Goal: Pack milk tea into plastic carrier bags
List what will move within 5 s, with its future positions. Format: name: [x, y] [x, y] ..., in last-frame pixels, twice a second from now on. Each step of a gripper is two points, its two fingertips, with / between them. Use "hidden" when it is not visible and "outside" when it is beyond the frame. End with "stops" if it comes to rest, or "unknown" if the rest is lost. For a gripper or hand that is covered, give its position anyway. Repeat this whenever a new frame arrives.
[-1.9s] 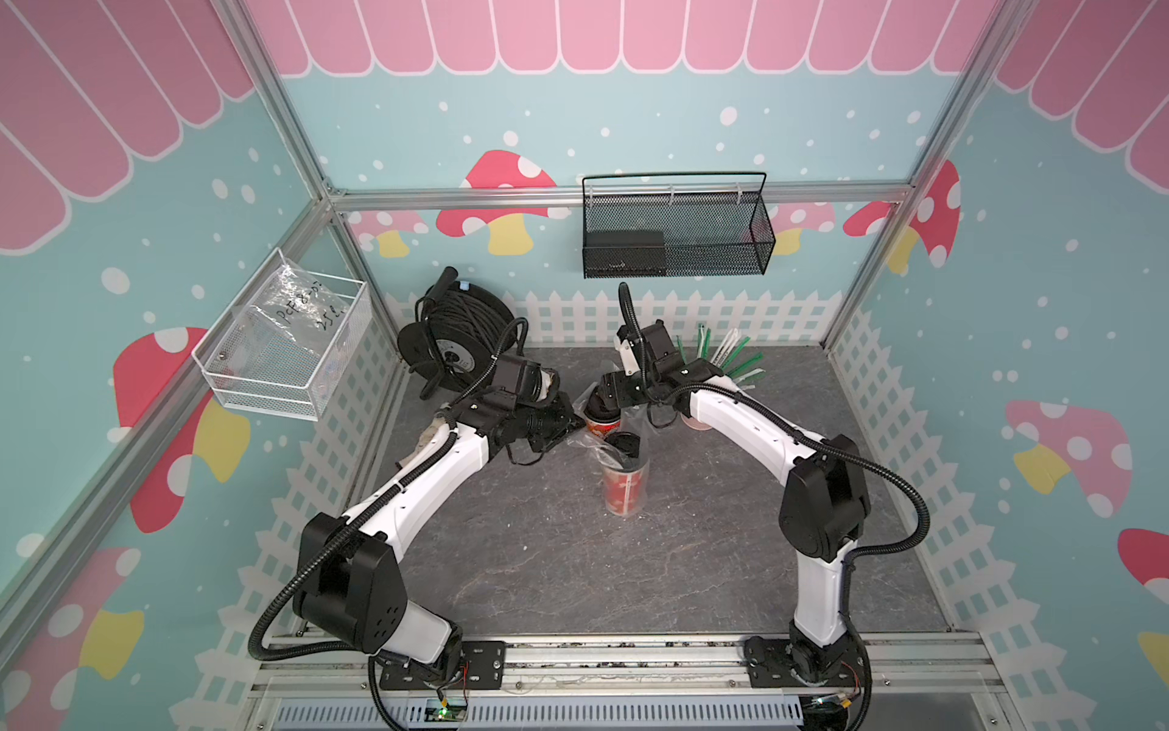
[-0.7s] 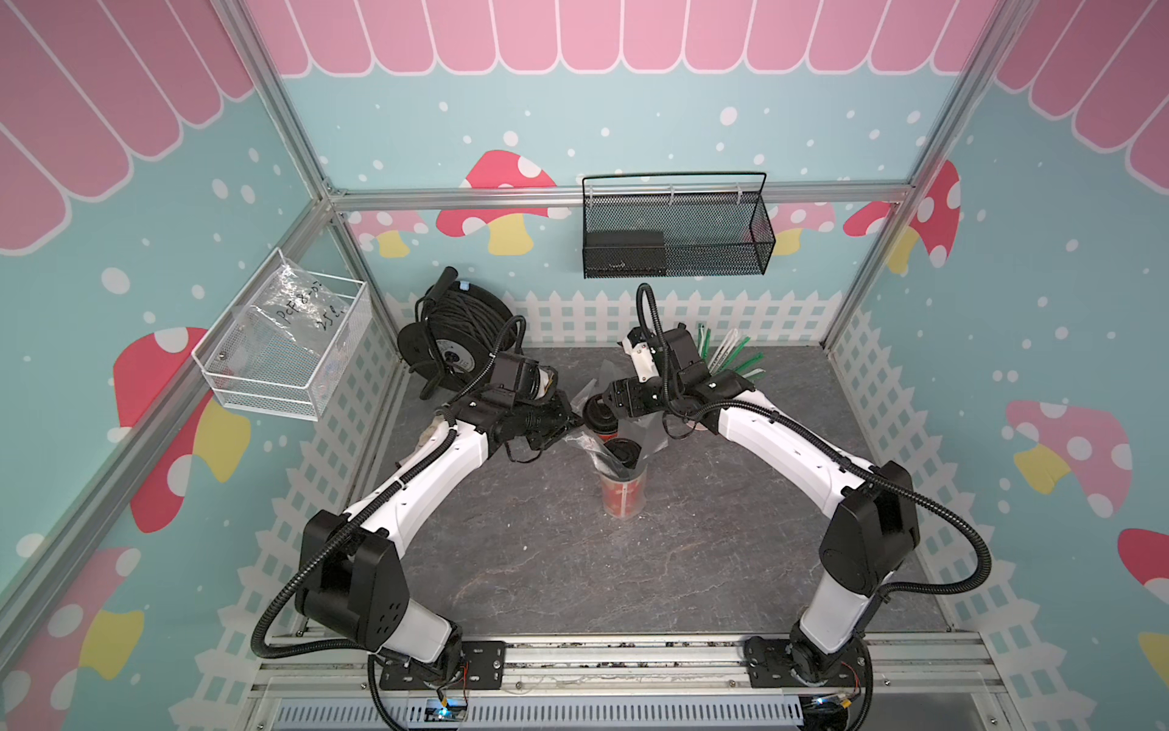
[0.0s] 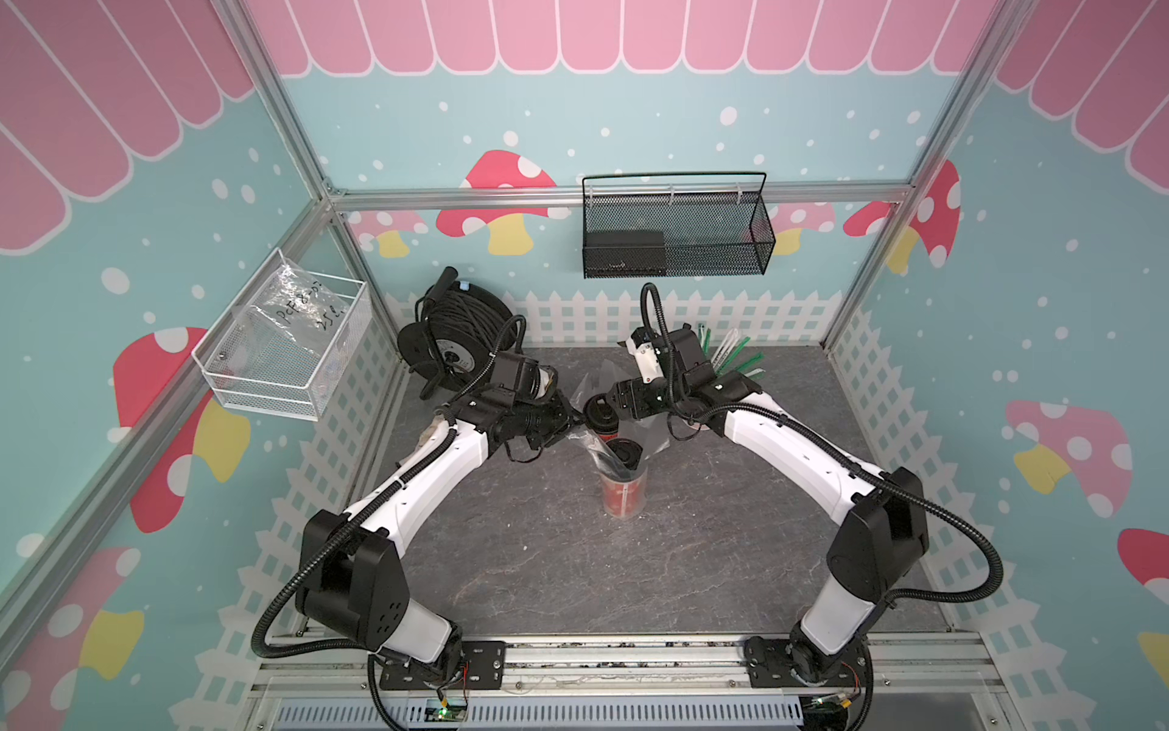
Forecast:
robot's right gripper: [605, 397]/[638, 390] [621, 387]/[658, 377] [683, 383]/[710, 377] [693, 378]/[710, 375] [689, 373]/[697, 371] [704, 348]/[706, 348] [710, 346]/[712, 345] [723, 343]/[725, 342] [734, 335]/[735, 335] [720, 340]/[721, 340] [699, 358]/[714, 352]

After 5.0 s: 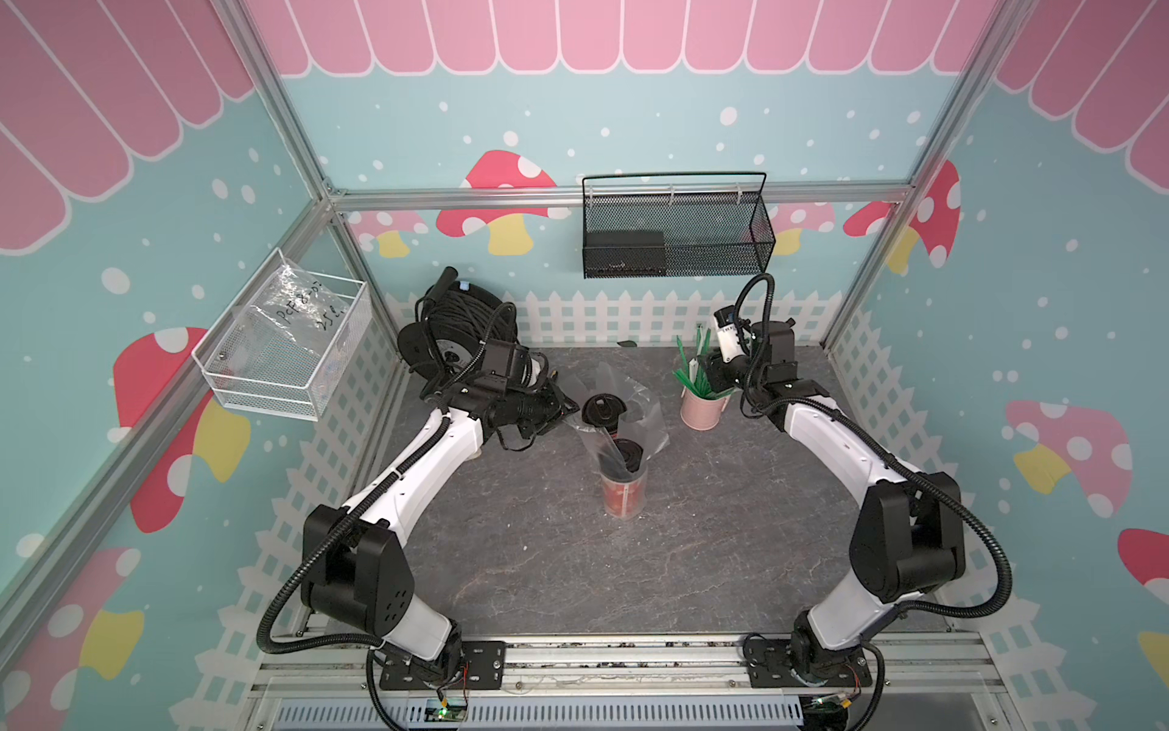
green wrapped straw: [714, 373] [710, 370] [716, 346] [682, 381] [659, 428] [653, 444] [646, 442] [644, 442] stops
robot's right gripper: [699, 358]/[714, 352] [704, 352]/[705, 351] [735, 303]/[737, 303] [701, 347]/[702, 347] [666, 389]/[667, 388] [661, 403]/[661, 403] [651, 391]/[652, 391] [644, 391]/[645, 390] [646, 393]/[647, 393] stops

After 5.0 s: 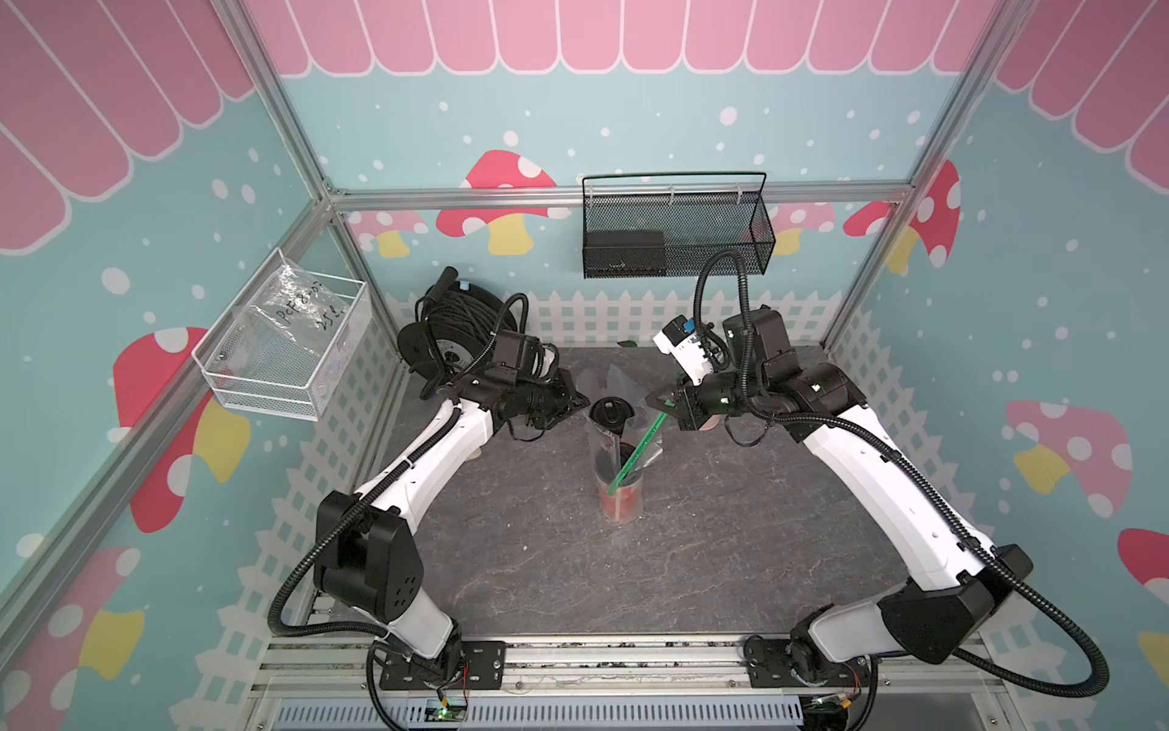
green wrapped straw: [639, 450] [639, 450] [638, 462] [633, 463] [625, 467] [629, 477] [622, 491] stops
robot's right gripper: [649, 400]/[649, 400] [644, 398]/[647, 395] [627, 406]/[629, 403] [620, 397]/[622, 394] [607, 402]/[608, 402] [604, 413]/[605, 412] [596, 448]/[603, 431] [683, 365]/[702, 358] [687, 384]/[703, 381] [689, 371]/[700, 369] [692, 369]/[693, 369]

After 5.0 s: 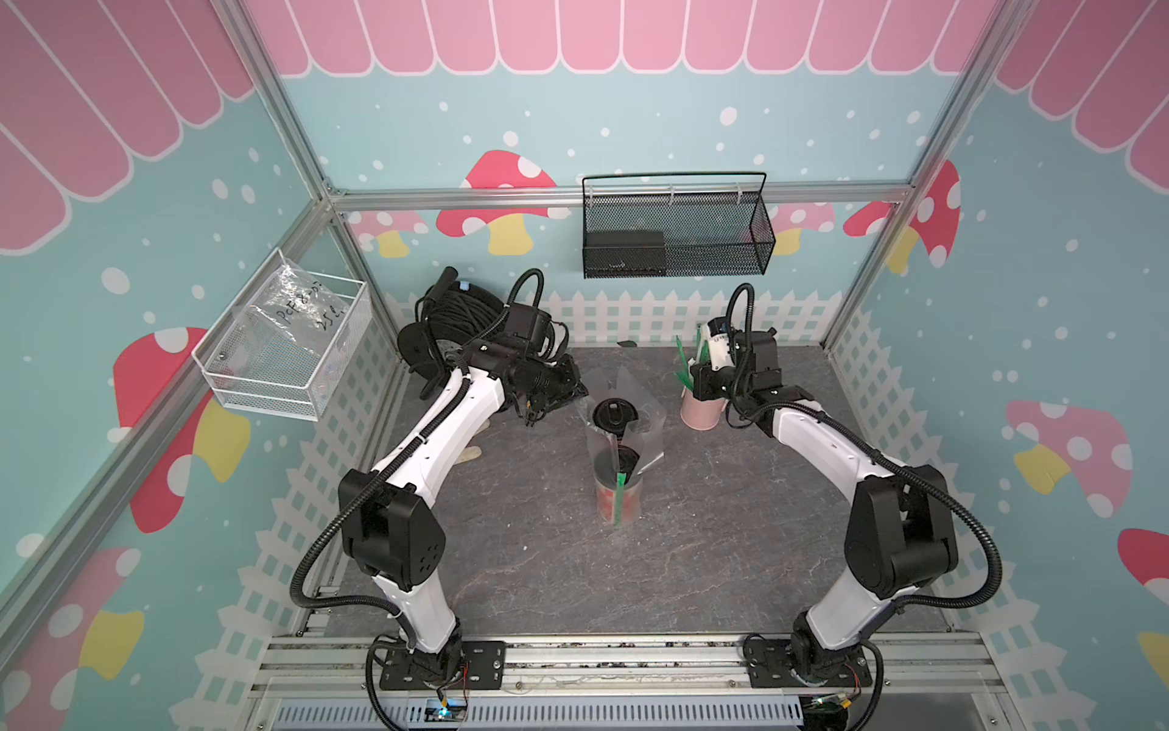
white wrapped straw: [714, 365] [714, 365] [714, 365] [707, 365] [711, 351] [683, 325] [628, 375] [623, 389] stops
robot's right gripper: [692, 369]/[693, 369] [706, 348]/[707, 348] [685, 360]/[702, 357] [689, 361]/[695, 360] [708, 333]/[710, 332] [711, 293]/[712, 292] [645, 336]/[646, 335] [632, 352]/[633, 352] [626, 358]/[627, 358] [624, 361]/[625, 360] [631, 350]/[632, 350]

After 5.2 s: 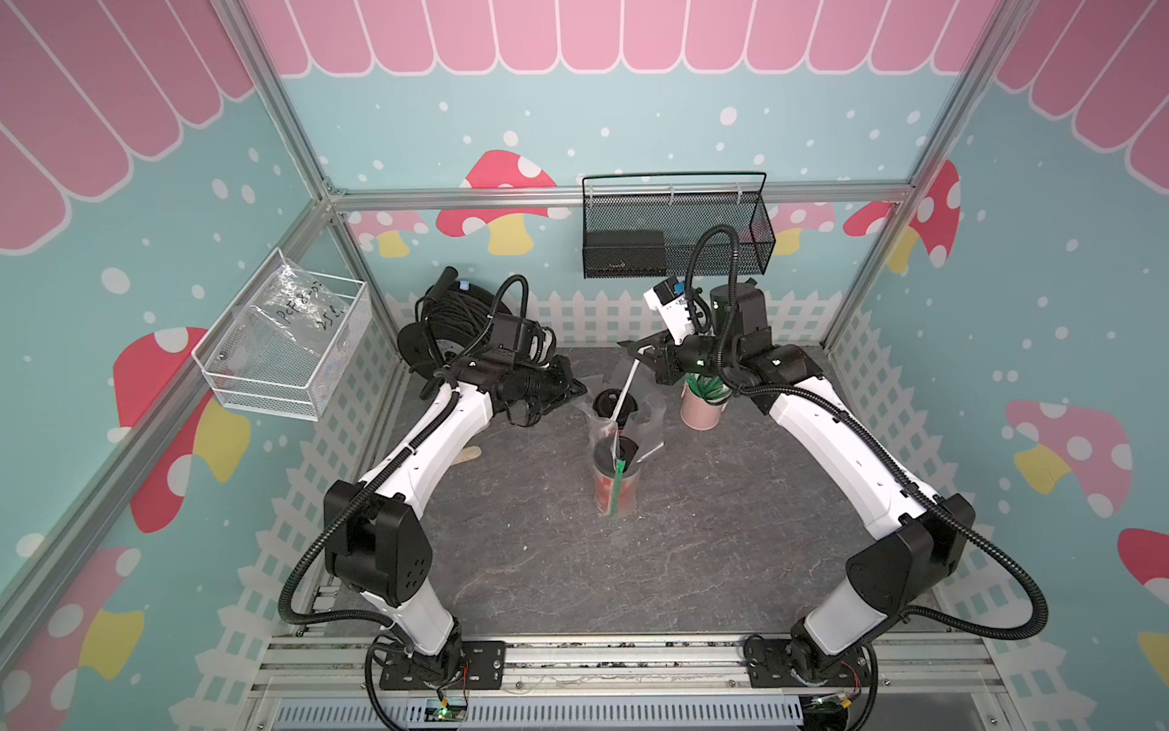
white wrapped straw: [623, 393] [617, 382] [605, 371] [597, 375] [593, 378] [589, 373] [583, 374] [582, 382] [580, 399] [577, 411] [576, 411]
robot's right gripper: [629, 350]/[630, 349] [625, 341]/[626, 341] [619, 331]/[620, 330] [609, 335]/[610, 335] [604, 339]/[605, 339] [597, 333]/[597, 332] [588, 333]/[589, 332] [584, 342]/[584, 342] [576, 364]/[577, 363] [572, 376]/[576, 373] [572, 366]/[581, 360]

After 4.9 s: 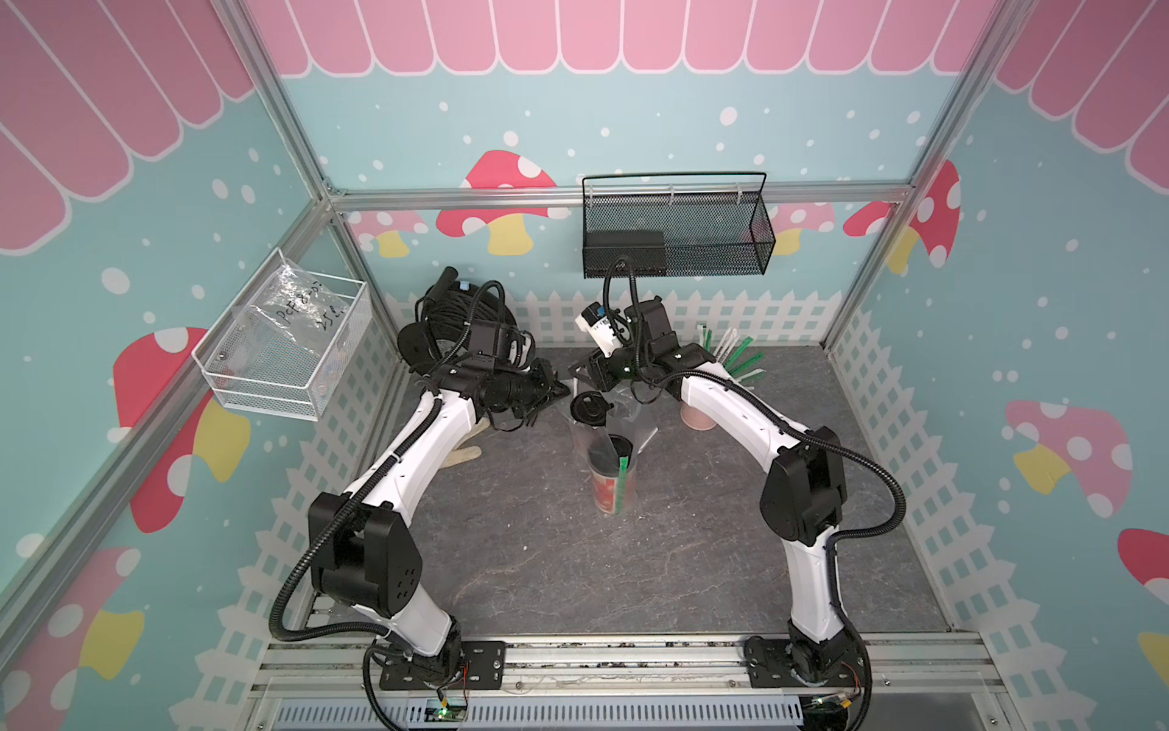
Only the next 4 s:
robot's left gripper: [569, 392]/[569, 392] [569, 392]/[569, 392] [569, 392]/[569, 392] [562, 395]/[572, 387] [561, 395]/[573, 385] [547, 389]/[572, 367] [413, 406]/[458, 379] [431, 471]/[475, 459] [438, 442]/[480, 432]
robot's right gripper: [570, 371]/[580, 364] [574, 362]/[579, 358] [572, 372]/[577, 368] [573, 369]/[584, 361] [576, 358]/[592, 346] [582, 340]/[609, 323] [759, 365]/[815, 367] [773, 470]/[822, 475] [767, 443]/[817, 448]

